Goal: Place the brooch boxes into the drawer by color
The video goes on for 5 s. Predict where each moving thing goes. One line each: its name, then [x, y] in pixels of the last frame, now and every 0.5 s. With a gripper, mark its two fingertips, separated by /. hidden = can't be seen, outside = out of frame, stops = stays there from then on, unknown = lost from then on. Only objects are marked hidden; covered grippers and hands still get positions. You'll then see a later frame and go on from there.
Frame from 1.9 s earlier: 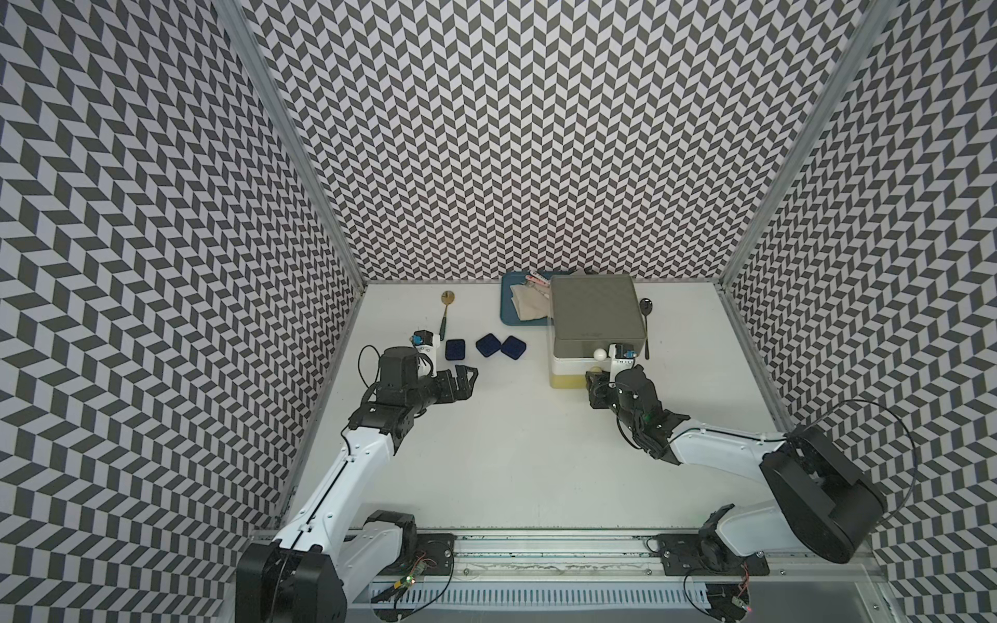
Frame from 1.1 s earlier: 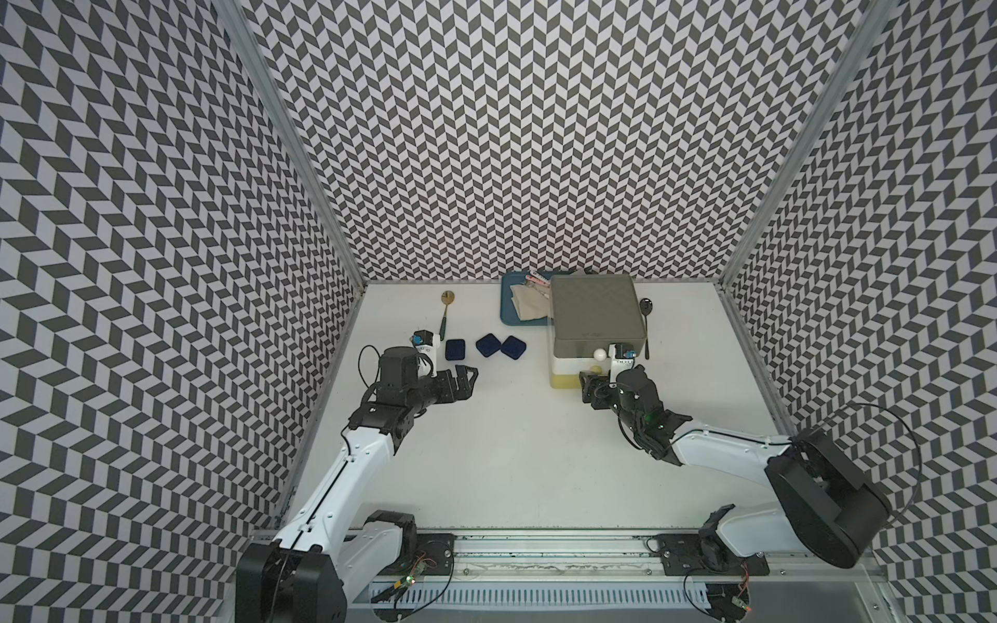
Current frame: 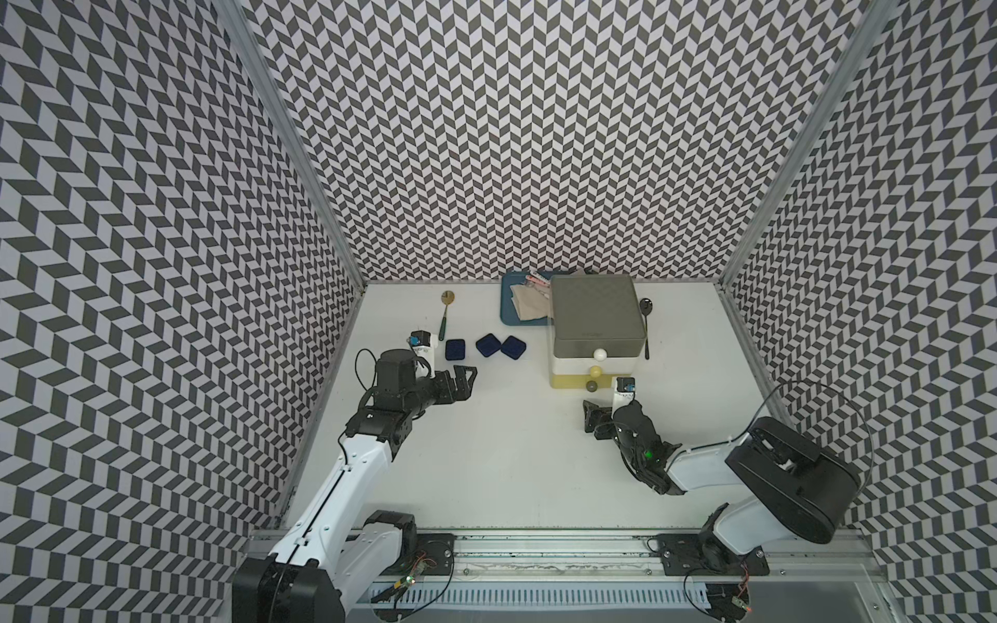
yellow drawer: [592, 368] [592, 368] [592, 368] [592, 368] [592, 373] [593, 385] [597, 402] stops
robot's left gripper: [442, 374]/[476, 371] [442, 374]/[476, 371] [442, 373]/[476, 370] [442, 373]/[476, 370] [442, 373]/[476, 370] [442, 373]/[476, 370] [441, 372]/[474, 369] [438, 371]/[472, 367] [439, 376]/[472, 370] [433, 342]/[467, 331] [432, 350]/[464, 342]
robot's right gripper: [584, 402]/[616, 401] [580, 392]/[606, 391] [579, 389]/[600, 388] [582, 386]/[595, 385] [585, 389]/[596, 388] [586, 409]/[597, 408] [593, 436]/[605, 435] [592, 446]/[605, 445] [587, 437]/[618, 434] [605, 412]/[636, 409] [628, 424]/[656, 423]

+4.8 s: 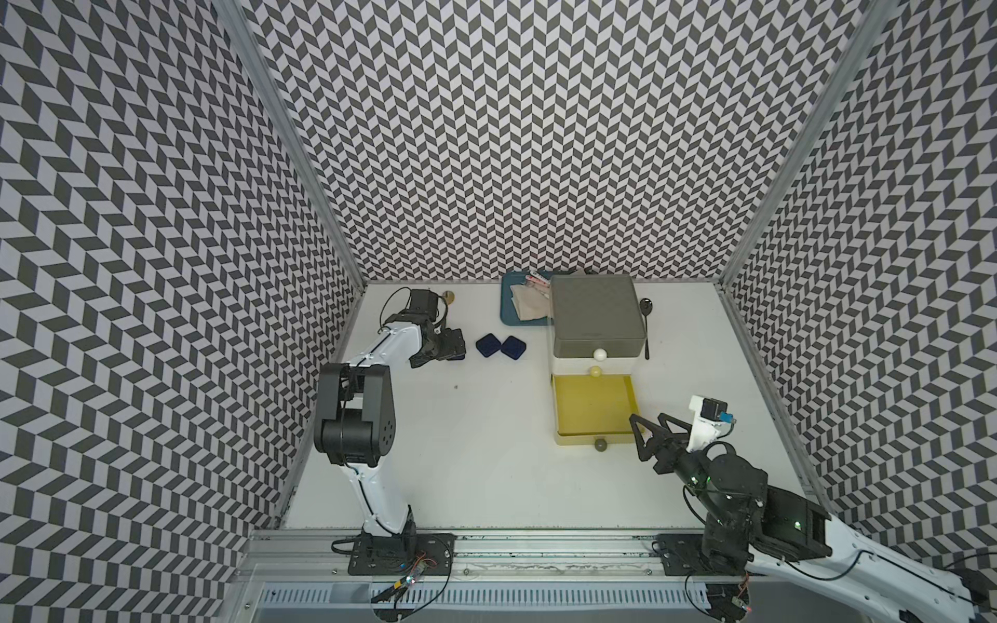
navy brooch box: [455, 349] [455, 349] [453, 350] [451, 350] [481, 354] [513, 368] [533, 392] [545, 406] [547, 407] [563, 410] [588, 412]
robot's left gripper: [430, 358]/[463, 349] [434, 350]/[465, 343] [442, 354]/[468, 350] [444, 353]/[462, 351] [463, 340]/[483, 343] [508, 363]/[527, 379] [529, 391]/[547, 411] [533, 396]/[551, 417] [534, 397]/[552, 418] [512, 374]/[551, 404] [460, 352]/[500, 361]
robot's right gripper: [630, 417]/[658, 416] [621, 427]/[651, 426] [622, 427]/[652, 426] [620, 424]/[650, 423] [603, 379]/[637, 373] [583, 358]/[605, 347] [564, 389]/[579, 378] [546, 401]/[559, 391] [547, 402]/[553, 397] [573, 381]/[581, 378] [594, 410]/[602, 409]

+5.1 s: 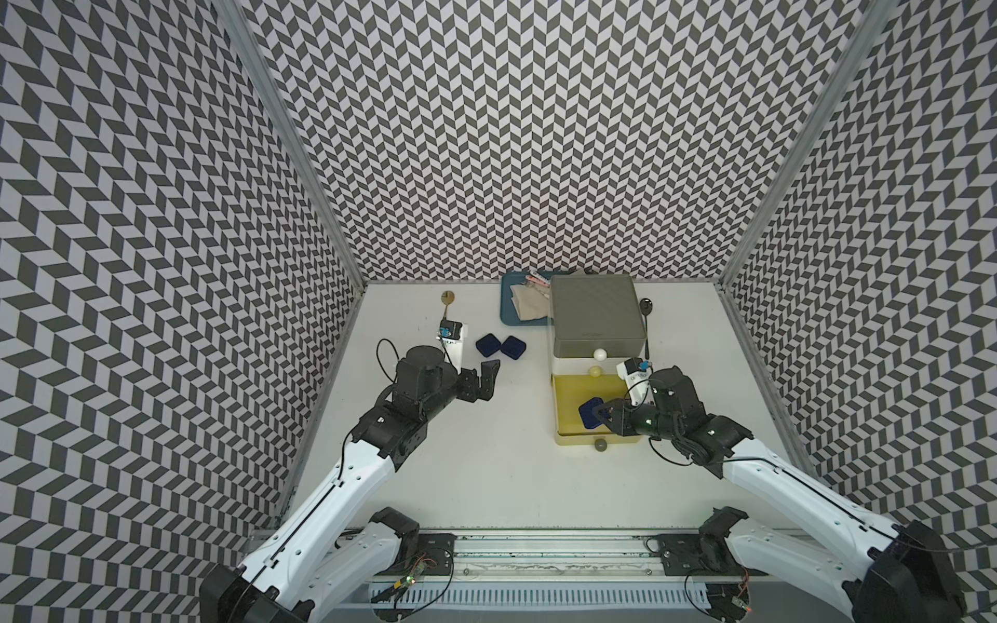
navy brooch box: [594, 413] [583, 410] [576, 417] stops
robot's left gripper: [460, 354]/[499, 363] [458, 357]/[497, 367] [460, 356]/[498, 367] [460, 357]/[498, 367] [461, 357]/[499, 368] [461, 360]/[499, 369] [457, 348]/[491, 340] [468, 348]/[498, 335] stops
robot's right gripper: [593, 411]/[601, 411] [581, 407]/[589, 407] [575, 414]/[582, 414] [569, 420]/[577, 420] [566, 413]/[588, 413] [573, 401]/[599, 399] [591, 396]/[620, 392] [602, 421]/[630, 419] stops

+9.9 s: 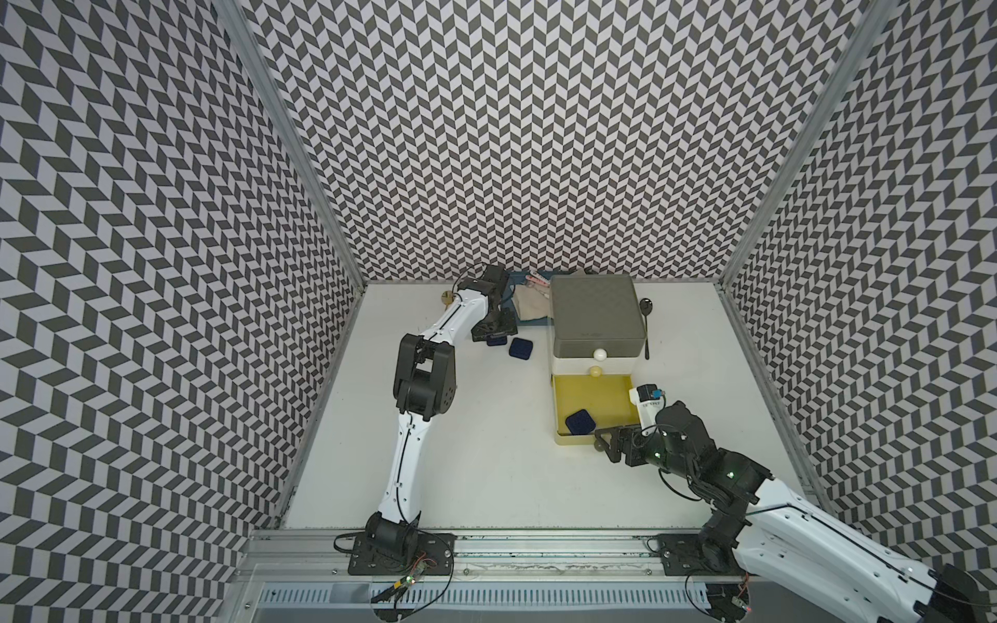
navy brooch box: [497, 336] [495, 336] hidden [506, 363] [522, 380] [544, 407] [549, 415] [552, 415] [589, 410] [608, 407] [607, 407]
robot's left gripper: [486, 338]/[512, 333] [487, 342]/[508, 339] [477, 348]/[498, 346] [473, 351]/[498, 355] [512, 379]/[532, 399] [531, 399]/[551, 422] [534, 406]/[555, 429] [535, 404]/[557, 429] [502, 366]/[542, 387] [482, 358]/[520, 368] [482, 370]/[519, 380]
robot's right gripper: [595, 434]/[624, 430] [595, 434]/[624, 430] [592, 438]/[621, 433] [604, 382]/[630, 372] [574, 382]/[593, 369] [544, 388]/[564, 378] [543, 401]/[557, 395] [544, 407]/[551, 404] [592, 396]/[601, 395] [608, 402]/[617, 402] [603, 403]/[611, 403]

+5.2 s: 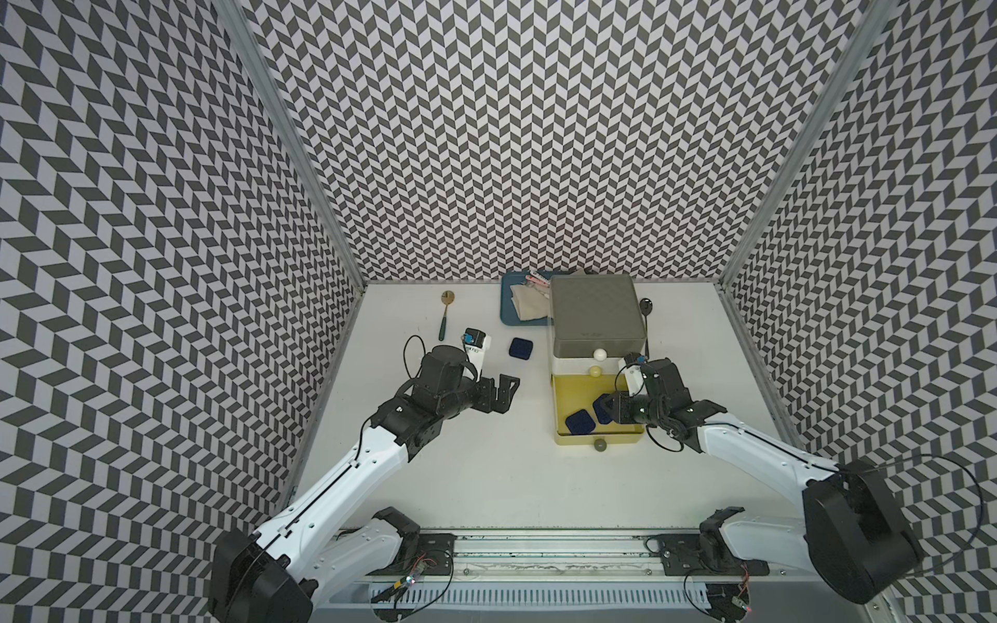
robot's left gripper: [482, 372]/[519, 382] [481, 375]/[518, 384] [480, 373]/[517, 379] [487, 352]/[522, 352] [499, 346]/[531, 348] [509, 345]/[538, 349] [510, 344]/[535, 348] [510, 347]/[531, 351] [508, 346]/[530, 351] [506, 349]/[528, 354] [501, 355]/[520, 360]
robot's right gripper: [602, 403]/[610, 403] [601, 410]/[610, 410] [601, 404]/[625, 403] [610, 383]/[636, 380] [619, 393]/[646, 390] stops

